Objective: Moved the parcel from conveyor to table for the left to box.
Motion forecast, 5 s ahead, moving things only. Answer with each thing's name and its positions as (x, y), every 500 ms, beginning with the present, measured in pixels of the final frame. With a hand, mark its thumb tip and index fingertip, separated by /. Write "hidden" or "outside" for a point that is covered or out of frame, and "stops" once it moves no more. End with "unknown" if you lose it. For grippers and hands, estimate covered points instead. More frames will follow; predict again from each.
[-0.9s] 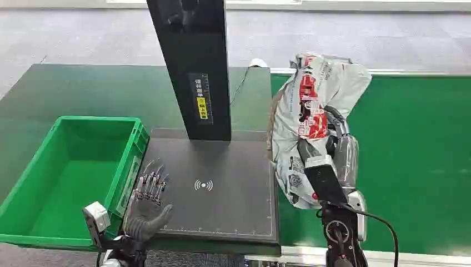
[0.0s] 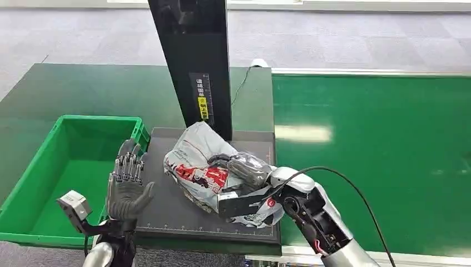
crumpled white parcel bag with red print: (216, 176) (215, 178) (213, 181) (211, 181) (211, 178) (212, 169) (211, 167) (214, 163) (218, 158) (202, 151) (174, 144)
flat white parcel bag with red print: hidden hidden (468, 159) (467, 160) (465, 164) (463, 167) (461, 171) (459, 176) (456, 181) (454, 185) (453, 188)
left robot hand: (153, 184)/(145, 154) (153, 185)/(145, 155) (152, 185)/(144, 155) (156, 186)/(148, 155) (167, 193)/(159, 159) (186, 210)/(177, 158) (197, 218)/(190, 161) (209, 204)/(207, 162) (222, 185)/(225, 162) (211, 171)/(211, 153) (183, 162)/(176, 139)
right robot hand: (220, 191)/(208, 161) (218, 194)/(203, 170) (216, 197)/(197, 179) (211, 197)/(189, 178) (212, 192)/(188, 161) (212, 163)/(204, 120) (213, 151)/(215, 102) (215, 153)/(223, 102) (217, 157)/(231, 105) (223, 160)/(241, 109) (231, 162)/(253, 113)

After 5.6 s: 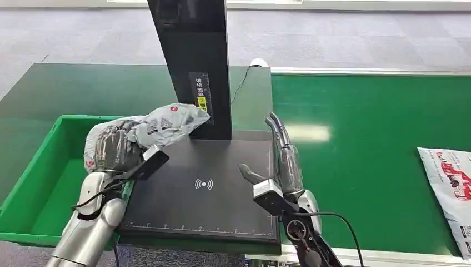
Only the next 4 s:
crumpled white parcel bag with red print: (140, 136) (106, 144) (72, 152) (60, 155) (63, 154) (65, 152) (71, 150) (92, 162) (90, 165)
flat white parcel bag with red print: (450, 192) (448, 195) (445, 197) (442, 199) (440, 200) (437, 201) (434, 201) (431, 201) (428, 201)
left robot hand: (149, 151)/(135, 122) (119, 156)/(103, 132) (89, 160)/(72, 142) (75, 162)/(54, 142) (70, 161)/(47, 135) (64, 160)/(35, 127) (67, 157)/(28, 123) (122, 169)/(102, 142) (138, 185)/(134, 145)
right robot hand: (241, 166)/(266, 119) (239, 168)/(263, 121) (238, 171)/(260, 122) (238, 172)/(259, 123) (239, 172)/(261, 124) (240, 172)/(263, 124) (240, 171)/(264, 122) (231, 169)/(253, 119) (223, 171)/(246, 120)

